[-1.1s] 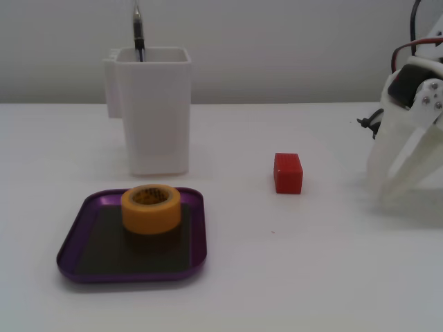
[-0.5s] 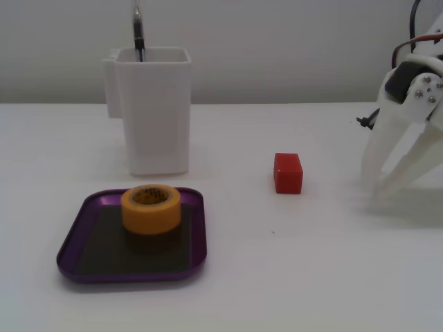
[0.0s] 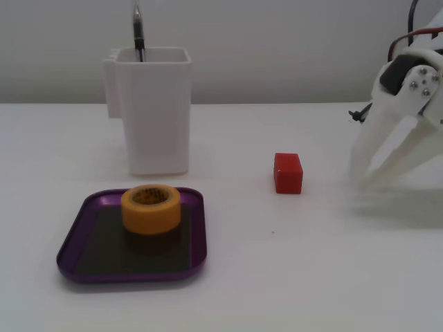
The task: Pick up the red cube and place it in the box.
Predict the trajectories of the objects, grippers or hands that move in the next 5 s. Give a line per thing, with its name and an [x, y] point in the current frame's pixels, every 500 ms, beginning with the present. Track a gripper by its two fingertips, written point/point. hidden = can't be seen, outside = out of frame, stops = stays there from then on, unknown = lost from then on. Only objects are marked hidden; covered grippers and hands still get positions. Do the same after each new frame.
red cube: [288, 173] [288, 173] [288, 173] [288, 173] [296, 173] [323, 150] [362, 88] [258, 163] [174, 216] [153, 228] [158, 241]
purple tray: [134, 234] [134, 234] [134, 234] [134, 234] [134, 234] [134, 234] [134, 234] [134, 234] [127, 236] [123, 239] [124, 242]
yellow tape roll: [151, 209] [151, 209] [151, 209] [151, 209] [151, 209] [151, 209] [151, 209] [151, 209] [145, 210] [142, 213] [144, 215]
white robot gripper: [354, 183]/[361, 189] [295, 104]/[327, 138] [255, 100]/[323, 122] [255, 154]/[324, 160] [273, 172]/[327, 175] [301, 153]/[340, 152] [329, 89]/[383, 83] [227, 164]/[279, 162] [148, 216]/[194, 221] [127, 228]/[173, 237] [129, 243]/[179, 250]

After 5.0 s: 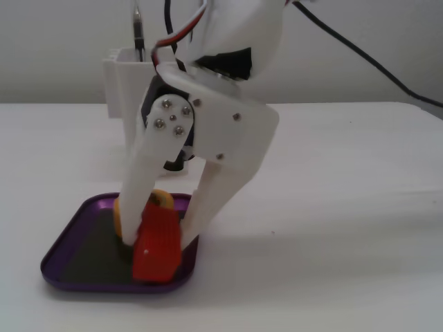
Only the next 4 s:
red cube: [158, 241] [150, 243] [146, 247] [153, 247] stops
purple tray: [124, 242] [124, 242] [128, 242] [134, 242] stops
white robot gripper: [129, 243]/[179, 250] [124, 235]/[174, 243] [125, 185]/[190, 197] [129, 120]/[217, 136] outside [317, 141]/[366, 179] [336, 173]/[369, 196] [360, 187]/[369, 196] [360, 187]/[369, 196]

